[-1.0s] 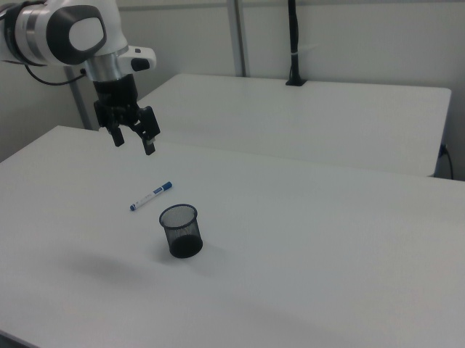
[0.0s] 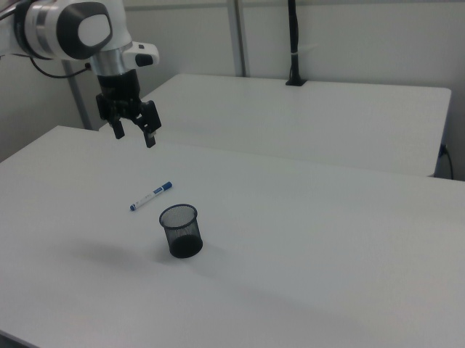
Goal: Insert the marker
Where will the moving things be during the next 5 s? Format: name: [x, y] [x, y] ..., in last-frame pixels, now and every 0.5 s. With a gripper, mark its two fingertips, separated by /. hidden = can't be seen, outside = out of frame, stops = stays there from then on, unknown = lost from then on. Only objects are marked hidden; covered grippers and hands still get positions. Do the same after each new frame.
blue and white marker: [151, 196] [151, 196] [151, 196] [151, 196] [151, 196] [155, 185] [163, 167] [170, 154] [176, 168] [182, 181] [184, 192]
gripper: [151, 146]/[123, 138] [156, 152]/[133, 143] [156, 176]/[138, 169] [167, 187]/[153, 181] [171, 191]/[160, 185] [170, 192]/[166, 191] [173, 183]/[170, 181] [186, 146]/[182, 144] [203, 156]/[199, 155] [198, 168]/[194, 166] [196, 176]/[192, 174]

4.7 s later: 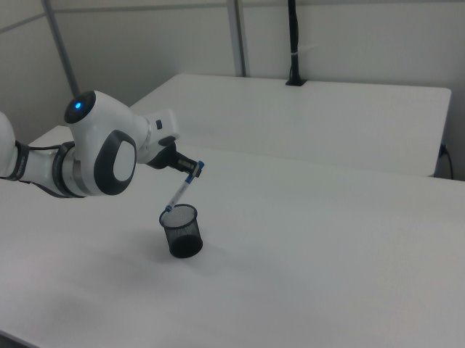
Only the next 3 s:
blue and white marker: [185, 187] [184, 196] [183, 205] [182, 215] [182, 224] stops
gripper: [198, 172]/[194, 171] [196, 181]/[192, 179] [198, 186]/[193, 185] [206, 183]/[189, 178] [201, 164]/[175, 156] [156, 138]/[133, 129] [146, 137]/[117, 132]

